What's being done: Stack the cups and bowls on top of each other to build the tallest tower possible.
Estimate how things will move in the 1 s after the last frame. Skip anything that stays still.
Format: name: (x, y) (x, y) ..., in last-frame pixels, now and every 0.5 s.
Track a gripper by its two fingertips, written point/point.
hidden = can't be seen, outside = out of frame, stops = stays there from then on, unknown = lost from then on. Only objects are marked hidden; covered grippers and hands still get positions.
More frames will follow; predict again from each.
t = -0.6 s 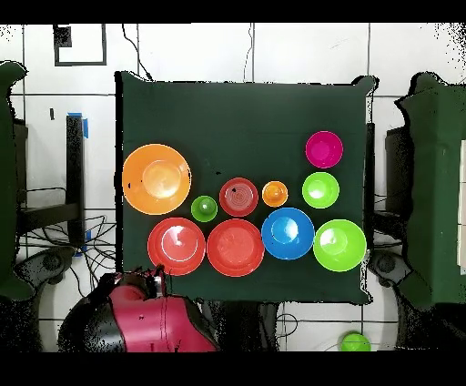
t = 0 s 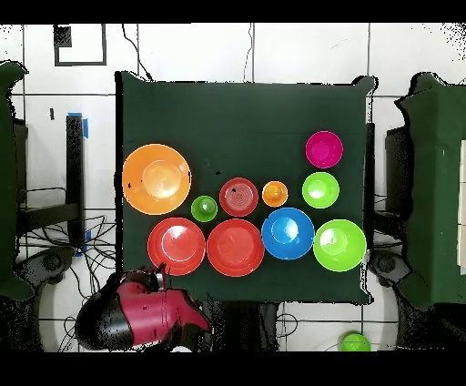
gripper: (147, 266)/(162, 264) (158, 269)/(172, 266) (173, 263)/(186, 261)

